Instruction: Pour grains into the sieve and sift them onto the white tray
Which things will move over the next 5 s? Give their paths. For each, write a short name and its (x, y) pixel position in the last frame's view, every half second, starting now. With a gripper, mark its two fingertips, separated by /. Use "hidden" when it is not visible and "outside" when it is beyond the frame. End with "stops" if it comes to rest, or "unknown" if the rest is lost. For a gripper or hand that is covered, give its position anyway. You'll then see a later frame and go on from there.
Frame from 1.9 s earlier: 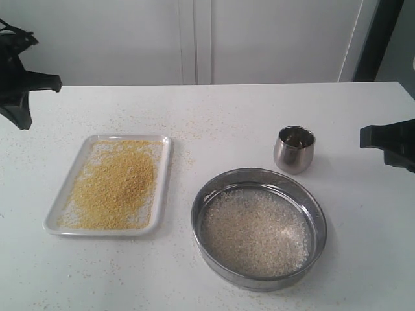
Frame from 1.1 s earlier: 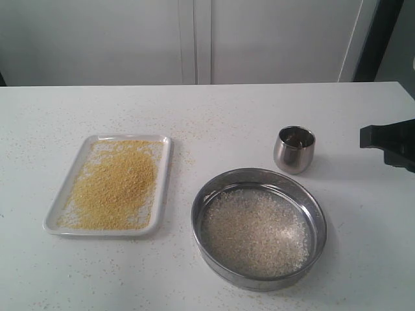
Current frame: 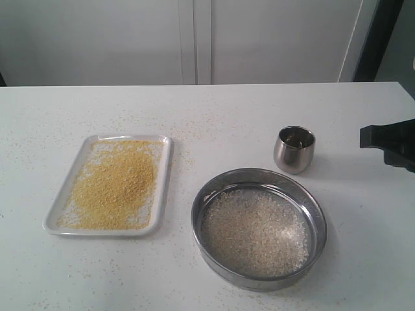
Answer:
robot's right gripper: (387, 156)/(387, 156) (387, 156)/(387, 156) (387, 156)/(387, 156) (387, 156)/(387, 156) (387, 156)/(387, 156) (387, 154)/(387, 154) (387, 154)/(387, 154) (387, 154)/(387, 154) (387, 154)/(387, 154) (408, 131)/(408, 131) outside

